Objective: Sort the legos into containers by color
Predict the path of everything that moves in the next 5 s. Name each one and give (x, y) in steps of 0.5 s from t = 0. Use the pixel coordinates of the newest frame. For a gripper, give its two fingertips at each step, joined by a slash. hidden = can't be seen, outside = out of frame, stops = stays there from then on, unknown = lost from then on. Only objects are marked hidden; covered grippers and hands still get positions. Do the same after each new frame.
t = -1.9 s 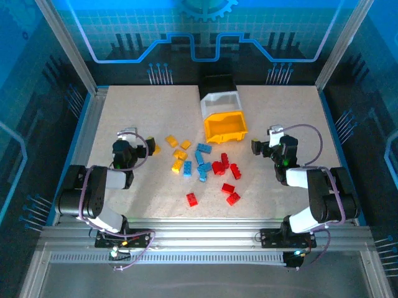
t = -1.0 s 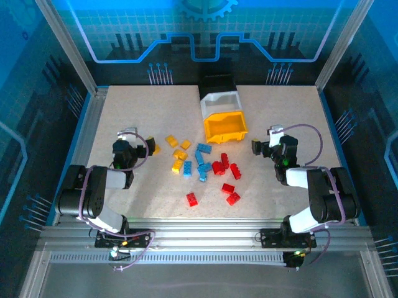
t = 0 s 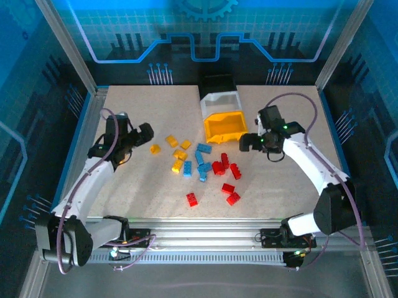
yellow bin: (225, 127) (225, 127) (225, 127) (225, 127) (232, 131) (239, 134) stops
white bin: (221, 105) (221, 105) (221, 105) (221, 105) (217, 115) (213, 125) stops
black bin: (217, 87) (217, 87) (217, 87) (217, 87) (203, 102) (189, 117) stops
robot's left gripper: (127, 139)/(147, 130) (140, 156)/(159, 148) (136, 165)/(155, 157) (134, 167)/(154, 158) (135, 168)/(155, 159) (135, 169)/(156, 160) (136, 169)/(156, 160) (147, 165)/(165, 157) (153, 172)/(171, 164) (151, 176)/(169, 169) (151, 176)/(169, 169)
robot's right gripper: (244, 146)/(265, 147) (228, 142)/(245, 155) (225, 133)/(237, 148) (232, 133)/(240, 144) (243, 133)/(246, 137) (252, 129)/(256, 131) (245, 119)/(258, 123) (226, 153)/(241, 151) (221, 194)/(232, 187) (223, 194)/(234, 184) (226, 189)/(237, 180)

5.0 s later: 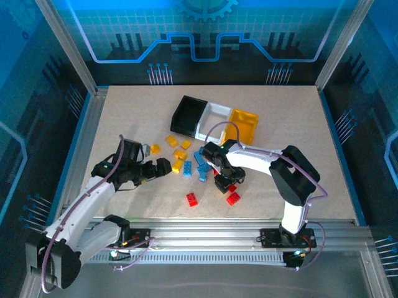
red lego brick: (229, 188) (231, 180) (232, 173) (241, 139) (239, 128) (242, 134) hidden (243, 135) stops
robot's left gripper: (151, 176)/(169, 169) (151, 177)/(169, 170) (151, 176)/(169, 168) (155, 176)/(172, 167) (166, 181)/(185, 175) (171, 185)/(191, 180) (173, 187)/(193, 184) (170, 184)/(190, 180) (161, 187)/(181, 181) (157, 190)/(178, 184) (155, 191)/(175, 185)
robot's right gripper: (226, 189)/(237, 180) (227, 187)/(232, 182) (229, 175)/(235, 173) (240, 131)/(246, 133) (234, 125)/(240, 128) (233, 124)/(244, 129) (219, 163)/(232, 162) (209, 182)/(221, 180) (195, 177)/(208, 177) (198, 180)/(206, 180) (201, 180)/(207, 180)

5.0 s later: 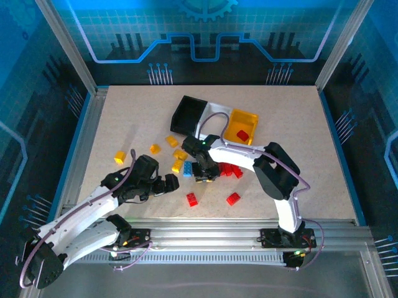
small blue lego brick: (203, 177) hidden hidden (208, 123) hidden (210, 122) hidden hidden hidden hidden hidden
yellow lego brick: (120, 157) (120, 157) (120, 157) hidden (120, 157) (120, 157) (122, 157) (123, 156) (123, 156) (132, 148) (148, 134)
robot's left gripper: (155, 191)/(175, 185) (157, 192)/(177, 185) (159, 190)/(179, 184) (143, 176)/(162, 165) (111, 170)/(129, 156) (110, 164)/(127, 151) (116, 159)/(129, 150) (122, 163)/(131, 156) (116, 161)/(130, 152) (121, 157)/(128, 153) (129, 154)/(135, 149)
robot's right gripper: (201, 180)/(207, 180) (206, 171)/(212, 171) (211, 126)/(216, 127) (206, 120)/(216, 122) (209, 133)/(220, 135) (209, 141)/(220, 143) (209, 141)/(219, 143) (202, 142)/(212, 144) stops

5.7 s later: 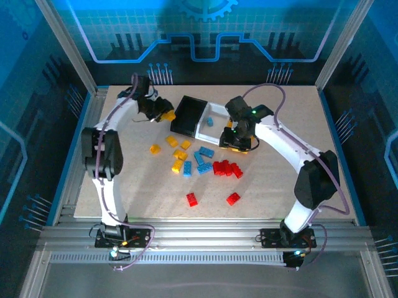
yellow lego brick: (169, 115) (180, 116) (191, 117) stops
red lego brick: (192, 199) (192, 199) (192, 199) (192, 200) (192, 200) (201, 186) (225, 138) (236, 131) stops
robot's left gripper: (167, 116)/(172, 111) (186, 108)/(193, 101) (174, 117)/(184, 110) (142, 146)/(152, 137) (142, 150)/(153, 142) (143, 158)/(153, 150) (165, 169)/(177, 162) (164, 179)/(177, 171) (159, 174)/(173, 167) (162, 175)/(176, 168) (163, 174)/(177, 166)
robot's right gripper: (223, 147)/(233, 149) (227, 145)/(237, 147) (202, 167)/(214, 165) (188, 203)/(200, 196) (187, 203)/(198, 197) (194, 194)/(201, 191) (226, 131)/(233, 132) (232, 127)/(240, 129) (229, 137)/(242, 138) (236, 182)/(253, 190) (234, 186)/(246, 199)

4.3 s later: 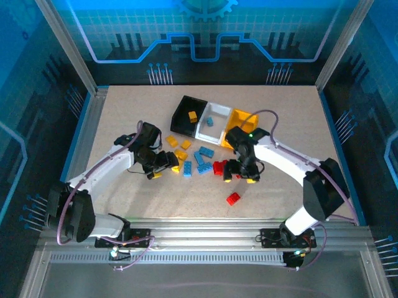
red lego brick: (233, 199) (233, 199) (233, 199) (233, 194) (237, 169) (240, 150) (240, 144) (239, 142) hidden hidden hidden
robot's left gripper: (162, 174)/(176, 167) (162, 176)/(176, 168) (164, 175)/(178, 167) (163, 175)/(178, 167) (163, 175)/(178, 167) (162, 174)/(177, 167) (149, 161)/(163, 152) (147, 149)/(161, 142) (148, 151)/(162, 145) (150, 152)/(159, 148) (157, 148)/(165, 143)
robot's right gripper: (229, 180)/(247, 181) (234, 182)/(248, 195) (231, 193)/(241, 205) (233, 195)/(238, 202) (234, 163)/(238, 168) (240, 126)/(244, 132) (234, 124)/(243, 134) (236, 139)/(247, 148) (236, 145)/(247, 154) (231, 148)/(243, 157) (230, 148)/(241, 157)

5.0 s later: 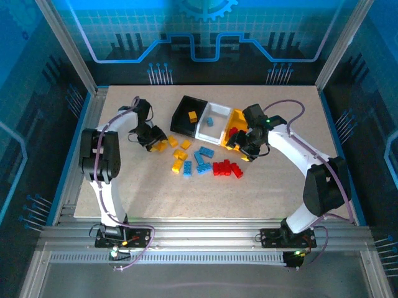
small yellow lego brick: (160, 147) (177, 133) (193, 120) (189, 127) stops
yellow lego brick: (172, 141) (172, 141) (172, 141) (172, 141) (172, 141) (170, 143) (167, 149) (175, 126) (184, 118) stops
robot's left gripper: (157, 149)/(165, 143) (171, 115)/(177, 108) (181, 110)/(189, 102) (169, 130)/(180, 123) (166, 145)/(179, 139) (166, 146)/(177, 141) (164, 151)/(171, 148) (174, 118)/(181, 115) (181, 118)/(191, 115) (176, 123)/(188, 119) (165, 156)/(178, 152)
robot's right gripper: (230, 148)/(241, 157) (232, 153)/(244, 161) (238, 157)/(250, 165) (234, 158)/(247, 165) (229, 159)/(242, 165) (229, 161)/(243, 167) (229, 161)/(242, 167) (229, 162)/(242, 167) (236, 169)/(250, 172) (237, 171)/(251, 171) (236, 171)/(247, 170)

